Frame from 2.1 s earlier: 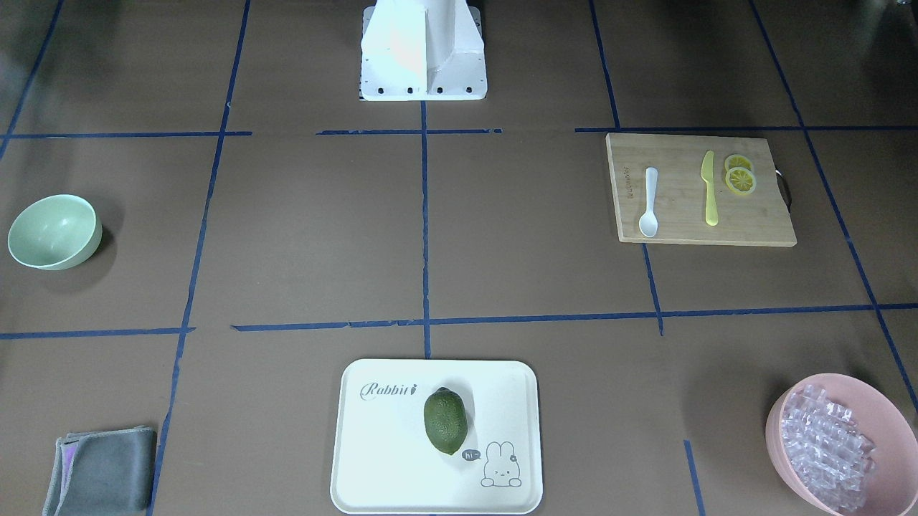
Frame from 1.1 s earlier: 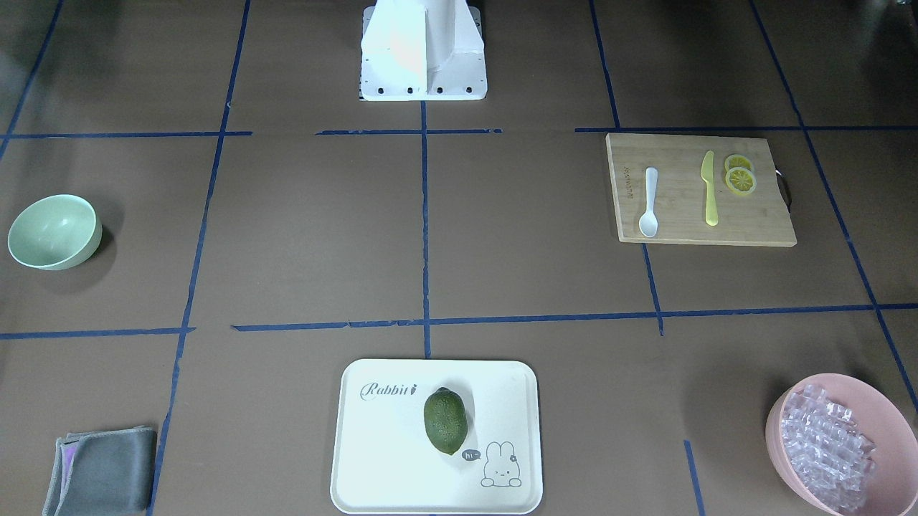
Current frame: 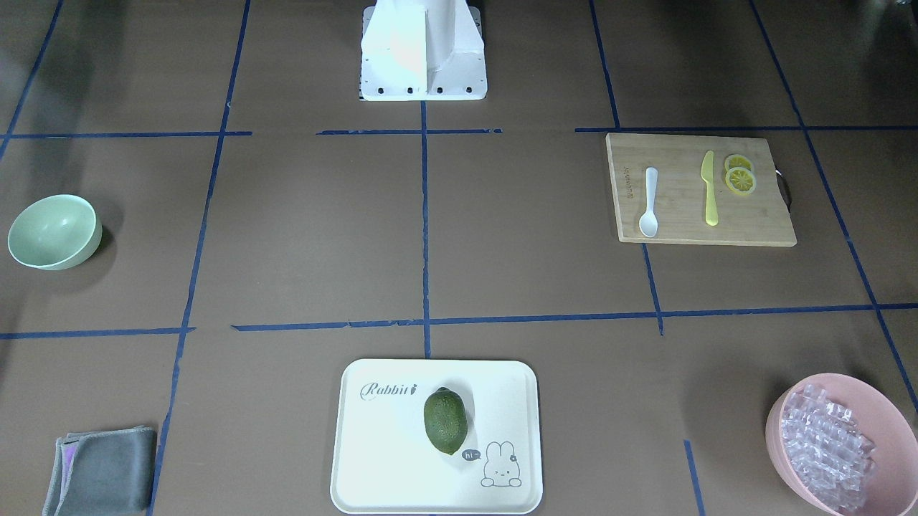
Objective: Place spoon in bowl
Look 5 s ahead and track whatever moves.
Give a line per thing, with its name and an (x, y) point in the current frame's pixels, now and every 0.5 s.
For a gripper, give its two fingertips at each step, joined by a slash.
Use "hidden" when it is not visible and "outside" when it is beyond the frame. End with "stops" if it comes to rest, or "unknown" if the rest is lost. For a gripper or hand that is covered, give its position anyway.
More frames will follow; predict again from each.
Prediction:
mint green bowl: (55, 232) (55, 232) (56, 232) (126, 237) (196, 242) (271, 239) (345, 236) (420, 232) stops
robot's left gripper: outside outside outside outside outside outside outside outside outside/(876, 166) (789, 197)/(740, 182) (696, 215)/(649, 199)
robot's right gripper: outside (40, 218)/outside (51, 232)/(10, 234) (51, 242)/(48, 242) (171, 242)/(169, 242) (327, 220)/(325, 220) (382, 223)/(380, 223) (394, 229)/(390, 229) (387, 225)/(351, 222) (254, 235)/(206, 230) (144, 235)/(94, 233)

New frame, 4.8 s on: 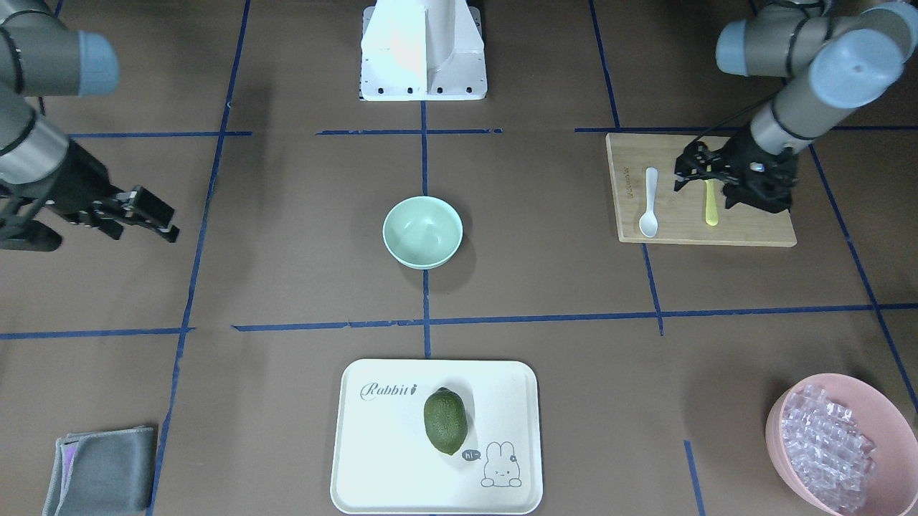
white plastic spoon: (650, 205) (650, 205) (650, 205) (649, 204) (647, 202) (607, 200) (556, 198) (513, 204) (472, 212) (431, 219) (430, 220)
robot's left gripper: (726, 207)/(678, 191) (680, 221)/(637, 206) (673, 221)/(638, 210) (667, 220)/(643, 212) (661, 215)/(642, 209) (644, 204)/(637, 202) (568, 207)/(561, 204) (467, 209)/(459, 206) (433, 220)/(425, 218) (433, 222)/(420, 219) (475, 236)/(433, 228)
robot's right gripper: (176, 237)/(127, 234) (132, 233)/(82, 232) (131, 233)/(80, 233) (132, 233)/(81, 233) (141, 233)/(90, 233) (147, 233)/(96, 233) (147, 232)/(96, 232) (144, 233)/(93, 233) (144, 233)/(94, 233) (144, 232)/(94, 232) (117, 235)/(67, 233)

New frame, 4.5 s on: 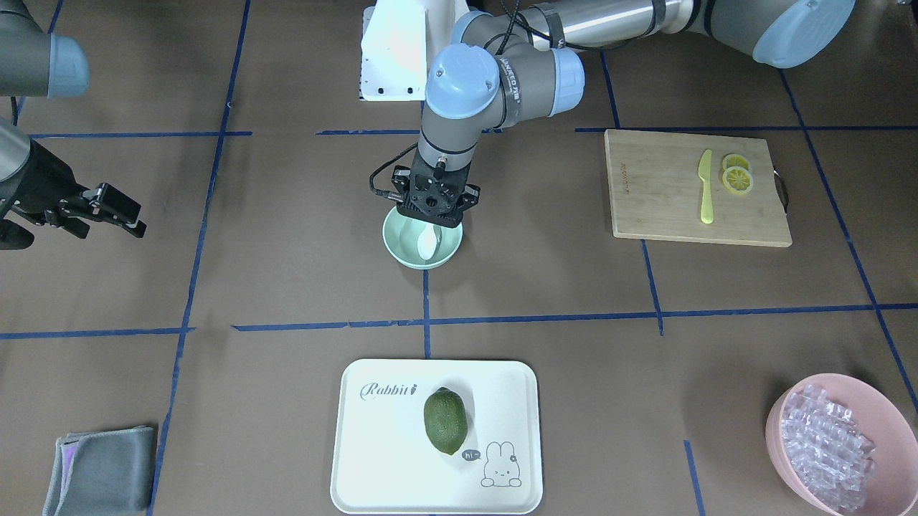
robot's left gripper: (433, 222)/(420, 219) (478, 237)/(435, 228) (664, 251)/(613, 241) (910, 237)/(852, 224) outside outside outside outside outside outside outside
robot's right gripper: (144, 232)/(94, 232) (116, 235)/(65, 234) (19, 231)/outside outside outside outside outside outside outside outside outside

